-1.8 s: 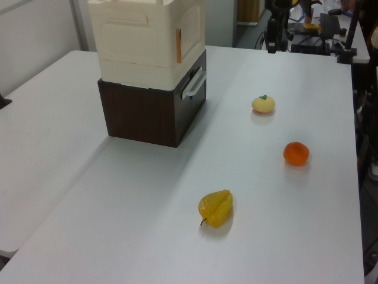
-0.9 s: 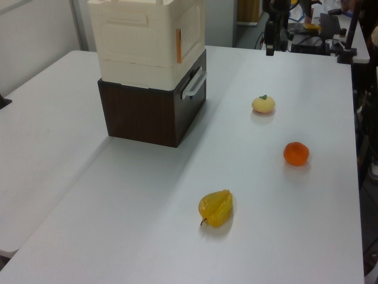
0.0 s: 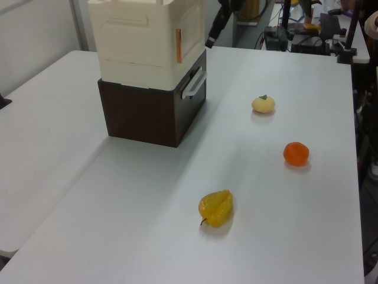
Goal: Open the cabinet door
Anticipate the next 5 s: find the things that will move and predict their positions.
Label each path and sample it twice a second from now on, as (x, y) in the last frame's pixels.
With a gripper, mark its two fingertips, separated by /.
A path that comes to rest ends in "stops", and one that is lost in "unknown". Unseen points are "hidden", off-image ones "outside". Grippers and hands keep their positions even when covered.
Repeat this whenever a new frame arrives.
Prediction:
gripper: (216, 36)/(209, 48) (195, 36)/(187, 48) (185, 42)/(180, 49) (184, 42)/(180, 48) (184, 43)/(180, 49) (184, 43)/(180, 49) (184, 43)/(180, 49) (182, 41)/(177, 47) (181, 42)/(177, 47) (180, 43)/(178, 46) (184, 47)/(182, 49)

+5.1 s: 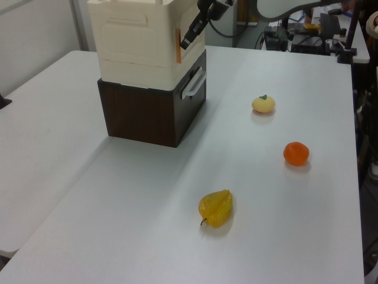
cream cabinet door with copper handle: (190, 33) (190, 33) (190, 33) (190, 33) (190, 33) (191, 34) (197, 34) (204, 34) (209, 33) (212, 32) (223, 30)
gripper: (185, 46)/(183, 48) (187, 45)/(183, 50) (183, 48)/(180, 51) (182, 49)/(180, 51) (183, 49)/(182, 51) (186, 50)/(185, 51) (198, 48)/(194, 54) (224, 30)/(215, 42) (227, 8)/(217, 19) (210, 14)/(200, 25) (221, 25)/(211, 37)

